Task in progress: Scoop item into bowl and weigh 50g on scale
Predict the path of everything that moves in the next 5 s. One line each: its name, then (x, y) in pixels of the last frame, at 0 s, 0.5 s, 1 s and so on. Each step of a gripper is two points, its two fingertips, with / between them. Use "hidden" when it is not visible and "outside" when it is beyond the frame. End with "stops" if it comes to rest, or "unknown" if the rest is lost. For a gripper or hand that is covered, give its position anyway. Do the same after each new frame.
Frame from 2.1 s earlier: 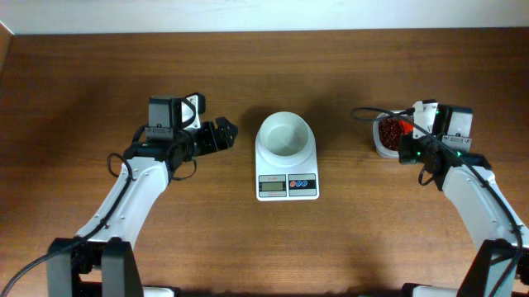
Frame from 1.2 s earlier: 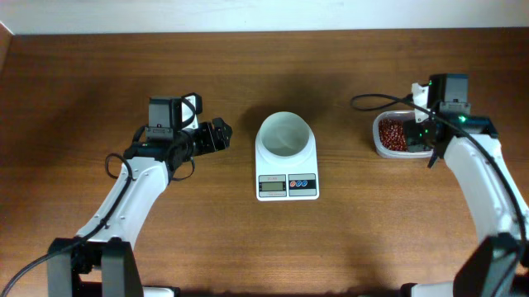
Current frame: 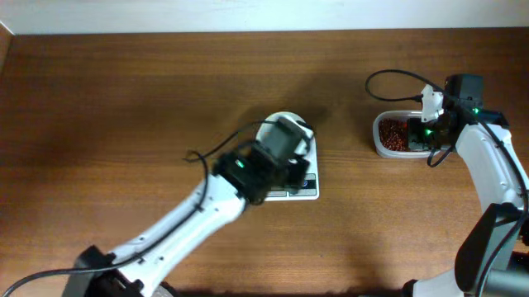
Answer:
robot's left gripper: (295, 164)/(295, 164) (305, 177)/(305, 177) (298, 185)/(298, 185) (296, 184)/(296, 184) (297, 181)/(297, 181) (295, 181)/(295, 181) (294, 183)/(294, 183) (295, 180)/(295, 180) (301, 176)/(301, 176) (114, 89)/(114, 89) (167, 108)/(167, 108)

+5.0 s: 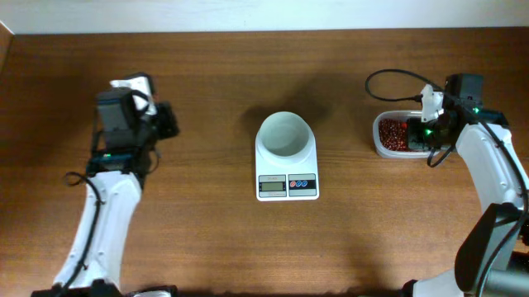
robot's left gripper: (167, 108)/(167, 108) (270, 161)/(270, 161) (296, 182)/(296, 182) (297, 181)/(297, 181) (294, 182)/(294, 182) (293, 186)/(293, 186) (292, 186)/(292, 186) (250, 122)/(250, 122) (75, 84)/(75, 84) (120, 119)/(120, 119) (255, 176)/(255, 176)

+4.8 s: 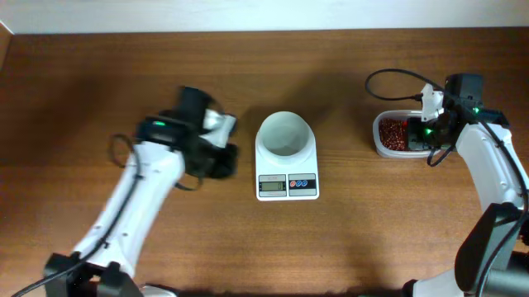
robot's left gripper: (229, 167)/(229, 167) (257, 185)/(257, 185) (244, 186)/(275, 196) (245, 180)/(279, 195) (246, 180)/(278, 193) (243, 179)/(281, 194) stops
robot's right gripper: (410, 138)/(410, 138) (410, 138)/(410, 138) (410, 138)/(410, 138) (410, 138)/(410, 138) (410, 138)/(410, 138) (410, 138)/(411, 138) (411, 138)/(411, 138) (410, 137)/(414, 138) (409, 135)/(416, 135) (414, 134)/(422, 134) (417, 133)/(417, 133)

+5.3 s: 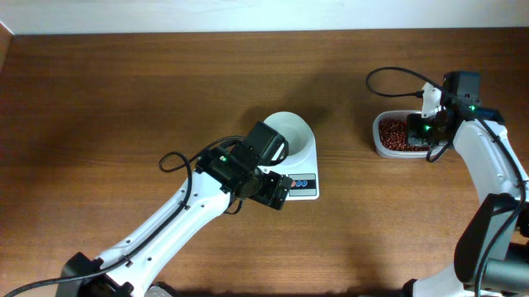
red measuring scoop: hidden (410, 132) (409, 134) (407, 134) (421, 130) (422, 127) (437, 120) (439, 108) (406, 109) (357, 111) (332, 113)
robot's right gripper: (412, 134)/(412, 134) (408, 133)/(408, 133) (408, 138)/(408, 138) (412, 138)/(412, 138) (433, 136)/(433, 136) (433, 133)/(433, 133) (450, 129)/(450, 129) (454, 120)/(454, 120) (435, 115)/(435, 116) (363, 117)/(363, 117) (315, 124)/(315, 124)

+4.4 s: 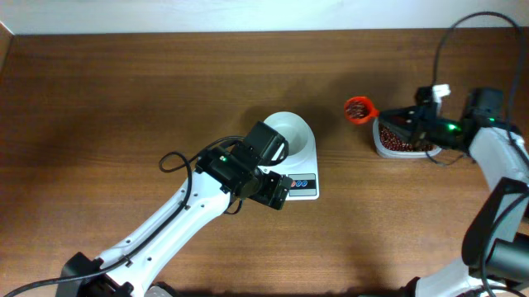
red measuring scoop: (362, 111) (337, 113) (311, 115) (291, 116) (294, 109) (291, 112) (287, 117) (290, 116) (289, 116) (293, 121) (294, 121)
robot's right gripper: (378, 116)/(378, 116) (320, 122)/(320, 122) (301, 124)/(302, 124) (304, 120)/(304, 120) (307, 114)/(307, 114) (298, 123)/(298, 123) (299, 125)/(299, 125) (303, 123)/(303, 123) (304, 123)/(304, 123) (308, 127)/(308, 127) (309, 128)/(309, 128)

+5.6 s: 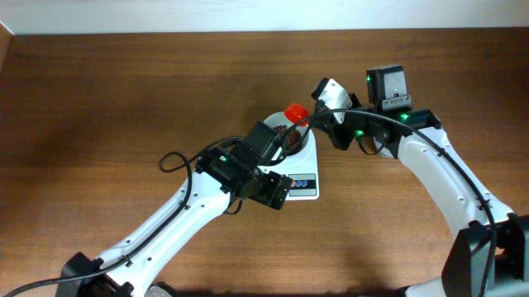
red measuring scoop: (298, 115) (365, 123) (431, 132) (417, 139) (410, 134) (406, 132) (418, 132) (430, 131) (429, 122) (429, 109) (419, 101)
robot's right gripper: (312, 122)/(312, 122) (355, 90)/(356, 90) (435, 135)/(435, 135) (411, 136)/(411, 136) (412, 134)/(412, 134) (411, 133)/(411, 133) (436, 135)/(436, 135) (443, 136)/(443, 136) (441, 131)/(441, 131) (445, 118)/(445, 118) (406, 110)/(406, 110)

